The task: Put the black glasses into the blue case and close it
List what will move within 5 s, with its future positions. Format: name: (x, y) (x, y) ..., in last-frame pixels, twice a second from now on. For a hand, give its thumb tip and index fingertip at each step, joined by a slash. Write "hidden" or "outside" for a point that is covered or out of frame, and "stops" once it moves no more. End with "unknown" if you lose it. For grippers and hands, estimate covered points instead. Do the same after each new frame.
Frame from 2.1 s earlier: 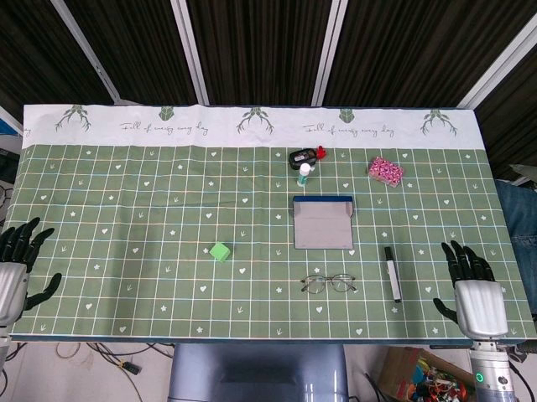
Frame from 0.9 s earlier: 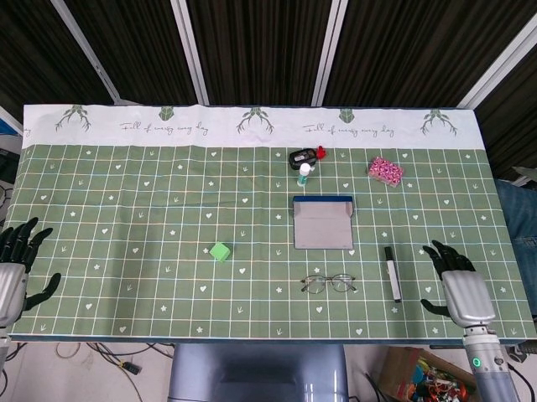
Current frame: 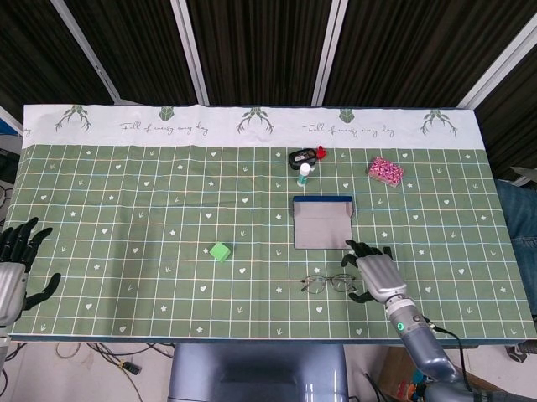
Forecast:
black glasses: (329, 283) (329, 283) (329, 283) (328, 283) (326, 283) (326, 283) (327, 283) (327, 283) (327, 273) (328, 236) (330, 220)
right robot hand: (350, 295)/(343, 265) (335, 289)/(331, 268) (328, 285)/(327, 273) (326, 282)/(326, 275) (326, 282)/(326, 276) (325, 282)/(325, 276) (325, 282)/(325, 276) (326, 282)/(326, 276) (326, 273)/(326, 268) (328, 237)/(328, 232) (329, 221)/(329, 216)

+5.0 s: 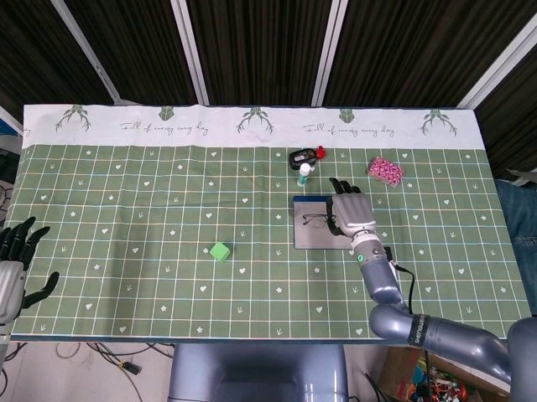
black glasses: (330, 219) (328, 218) (320, 215) (319, 213) (322, 212) stops
right robot hand: (329, 220)/(329, 215) (327, 218)/(327, 213) (320, 215)/(320, 210) (319, 212)/(319, 208) (322, 212)/(322, 207) (325, 213)/(324, 208) (326, 215)/(323, 202) (325, 222)/(318, 194) (335, 239)/(326, 204) (335, 247)/(325, 210) (334, 247)/(325, 211)

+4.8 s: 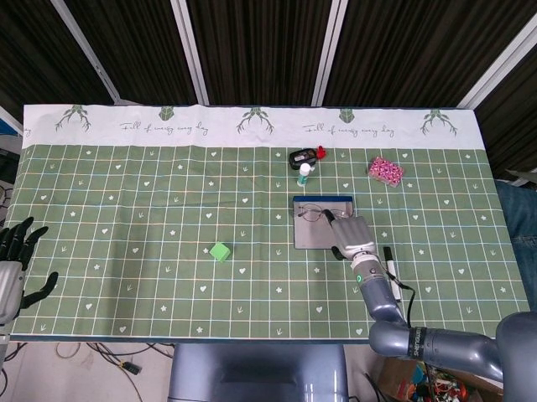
black glasses: (325, 214) (325, 214) (325, 214) (326, 213) (327, 210) (328, 207) stops
right robot hand: (333, 248)/(325, 211) (334, 246)/(325, 212) (334, 245)/(325, 212) (335, 244)/(326, 210) (336, 240)/(328, 208) (334, 236)/(327, 205) (328, 234)/(322, 201) (328, 232)/(322, 199) (327, 244)/(317, 201) (330, 250)/(320, 202) (328, 250)/(318, 205)

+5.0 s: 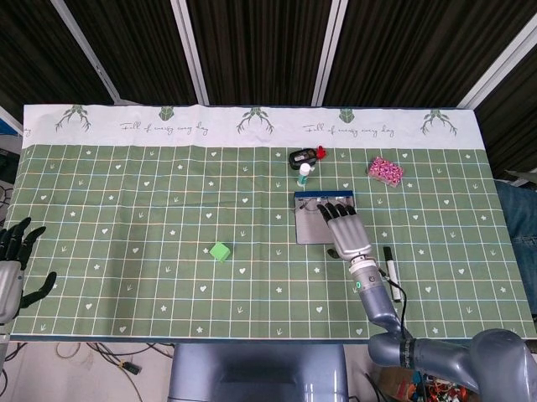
black glasses: (325, 203) (325, 203) (325, 203) (325, 200) (325, 194) (324, 192) (324, 192) (323, 193) (318, 201) (315, 211) (313, 218)
blue glasses case: (325, 218) (325, 218) (325, 217) (325, 214) (325, 204) (323, 196) (323, 196) (322, 196) (317, 204) (314, 212) (312, 217)
right robot hand: (328, 250)/(318, 205) (326, 246)/(317, 206) (326, 245)/(318, 207) (325, 240)/(318, 208) (324, 229)/(319, 209) (326, 213)/(323, 195) (324, 212)/(323, 194) (323, 212)/(322, 195) (316, 221)/(316, 205) (317, 226)/(317, 208) (318, 228)/(317, 209)

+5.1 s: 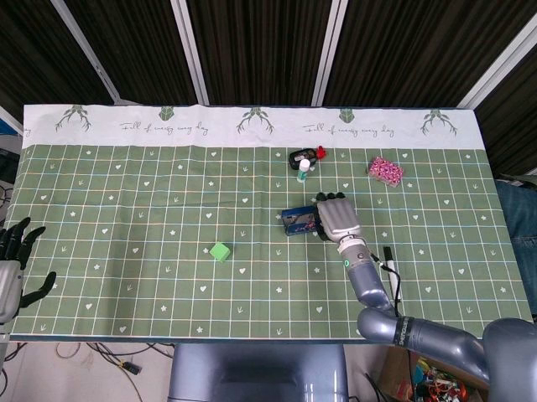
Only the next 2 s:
right robot hand: (318, 227)/(316, 209) (316, 221)/(313, 202) (316, 216)/(311, 194) (313, 213)/(306, 177) (330, 223)/(323, 175)

